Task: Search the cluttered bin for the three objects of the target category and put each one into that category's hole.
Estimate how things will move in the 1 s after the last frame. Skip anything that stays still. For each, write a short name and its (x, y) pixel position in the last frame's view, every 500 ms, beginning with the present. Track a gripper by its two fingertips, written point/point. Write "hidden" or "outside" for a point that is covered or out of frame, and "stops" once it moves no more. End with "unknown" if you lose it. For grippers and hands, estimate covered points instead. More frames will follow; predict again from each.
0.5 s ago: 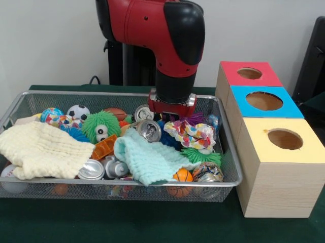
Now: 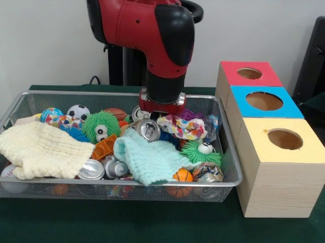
multicolored polka-dot cloth: (182, 127) (178, 122) (181, 125)
gripper: (157, 131)/(157, 131) (148, 132)/(148, 132) (135, 129)/(135, 129)

